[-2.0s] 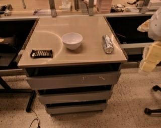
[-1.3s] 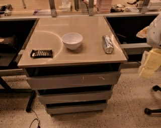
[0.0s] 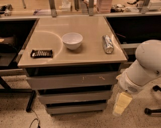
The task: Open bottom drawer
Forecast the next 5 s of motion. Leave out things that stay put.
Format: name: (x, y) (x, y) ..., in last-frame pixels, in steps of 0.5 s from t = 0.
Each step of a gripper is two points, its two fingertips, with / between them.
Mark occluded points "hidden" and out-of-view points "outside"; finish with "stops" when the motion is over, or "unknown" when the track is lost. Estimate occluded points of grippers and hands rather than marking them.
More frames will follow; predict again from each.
robot gripper with yellow fingers: (116, 78)/(116, 115) (110, 89)/(106, 120) (103, 99)/(97, 126) (102, 100)/(96, 126) (99, 101)/(95, 125) (98, 103)/(95, 125) (98, 104)/(95, 125) (95, 105)/(91, 124) (94, 104)/(89, 123) (93, 104)/(88, 121) (94, 103)/(88, 120)

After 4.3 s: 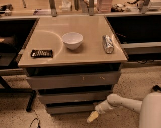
robot gripper with yellow fingers: (93, 104)/(88, 121) (94, 104)/(88, 121) (94, 103)/(88, 120) (96, 103)/(88, 119) (99, 104)/(91, 120) (97, 103)/(90, 120) (96, 101)/(89, 118) (95, 100)/(87, 117) (93, 102)/(86, 118) stops

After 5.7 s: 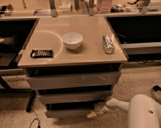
grey drawer: (76, 110) (76, 111) (76, 112) (76, 112) (76, 112) (77, 112) (77, 112) (77, 113) (77, 114) (77, 116) (77, 117)
robot gripper with yellow fingers: (93, 105)/(88, 117) (91, 108)/(89, 116) (91, 109)/(89, 116) (91, 109)/(89, 116) (91, 108)/(89, 115) (91, 110)/(89, 116) (91, 110)/(89, 117) (91, 111)/(90, 117) (93, 115)/(92, 119) (93, 116)/(92, 119) (93, 118)/(92, 121)

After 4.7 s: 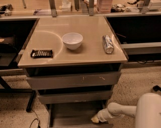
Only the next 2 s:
robot gripper with yellow fingers: (93, 116)/(92, 120) (93, 119)/(92, 122) (94, 122)/(93, 124) (94, 123)/(93, 126) outside

